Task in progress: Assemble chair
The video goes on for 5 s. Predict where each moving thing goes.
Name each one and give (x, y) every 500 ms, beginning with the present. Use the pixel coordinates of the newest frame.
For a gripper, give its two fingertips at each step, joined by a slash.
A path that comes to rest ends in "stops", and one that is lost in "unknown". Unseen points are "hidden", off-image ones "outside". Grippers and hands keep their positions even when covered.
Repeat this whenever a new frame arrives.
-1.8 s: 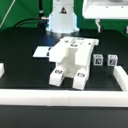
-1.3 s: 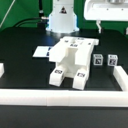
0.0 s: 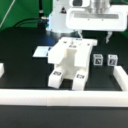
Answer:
white chair assembly: (70, 61) (69, 62) (67, 64) (65, 65) stops
gripper: (85, 42)/(104, 43) (89, 42)/(109, 43) (90, 44)/(110, 44) (86, 46)/(106, 47) (92, 46)/(111, 47) (103, 47)/(122, 49) (106, 51)/(126, 52) (111, 55)/outside (111, 56)/outside (109, 56)/outside (108, 57)/(127, 58)

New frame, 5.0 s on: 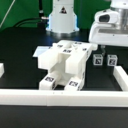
white cube nut with markers: (112, 60) (112, 60) (112, 60) (113, 60) (114, 56) (114, 40) (106, 38) (98, 35) (89, 37) (81, 40) (80, 41)
gripper: (108, 57)/(127, 58) (108, 58)/(127, 60) (107, 60)/(126, 62) (109, 62)/(119, 63) (110, 58)/(118, 59) (110, 39)/(120, 39) (109, 37)/(118, 38) (92, 36)/(102, 35) (86, 41)/(96, 40) (75, 42)/(85, 42) (74, 43)/(85, 42)

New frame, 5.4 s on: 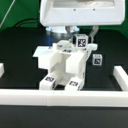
white cube nut with markers: (81, 41) (81, 44) (80, 44) (80, 44) (81, 44) (82, 45) (82, 45) stops
gripper: (75, 43)/(86, 43) (75, 47)/(86, 46) (74, 47)/(85, 46) (74, 46)/(85, 46) (74, 46)/(85, 47) (76, 46)/(85, 47) (77, 47)/(84, 48) (73, 45)/(92, 48) (71, 47)/(96, 48) (72, 47)/(96, 46) (72, 49)/(93, 47)

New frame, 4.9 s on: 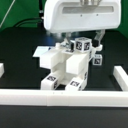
white chair assembly: (68, 65) (68, 65) (68, 65) (68, 65) (68, 65) (70, 65) (72, 65) (73, 65) stops
white cube nut with markers: (83, 45) (83, 45) (84, 45) (84, 45) (84, 45) (85, 45) (86, 45) (88, 45) stops
gripper: (72, 49)/(94, 47) (76, 49)/(89, 47) (78, 48)/(88, 48) (78, 48)/(88, 48) (78, 48)/(89, 49) (80, 48)/(90, 49) (83, 47)/(90, 49) (85, 47)/(90, 50) (82, 44)/(101, 49) (78, 45)/(103, 47) (77, 46)/(101, 45)

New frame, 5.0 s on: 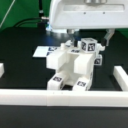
gripper: (77, 46)/(101, 45) (76, 48)/(96, 46) (81, 47)/(92, 47) (81, 47)/(92, 48) (82, 47)/(92, 48) (84, 47)/(93, 49) (83, 46)/(97, 49) (78, 45)/(102, 48) (77, 45)/(103, 46) (79, 46)/(102, 45) (85, 46)/(95, 45)

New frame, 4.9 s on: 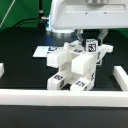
white chair assembly: (75, 64) (75, 64) (77, 64) (77, 64) (78, 64) stops
white cube nut with markers: (91, 46) (90, 47) (91, 47) (92, 47) (93, 47) (94, 48) (94, 48) (94, 48) (94, 48) (93, 48) (92, 48)
gripper: (85, 46)/(95, 45) (84, 45)/(95, 46) (86, 45)/(96, 47) (87, 45)/(95, 47) (90, 45)/(94, 48) (89, 44)/(98, 50) (84, 45)/(103, 49) (80, 46)/(105, 48) (80, 47)/(105, 48) (87, 48)/(98, 48) (88, 47)/(98, 48)

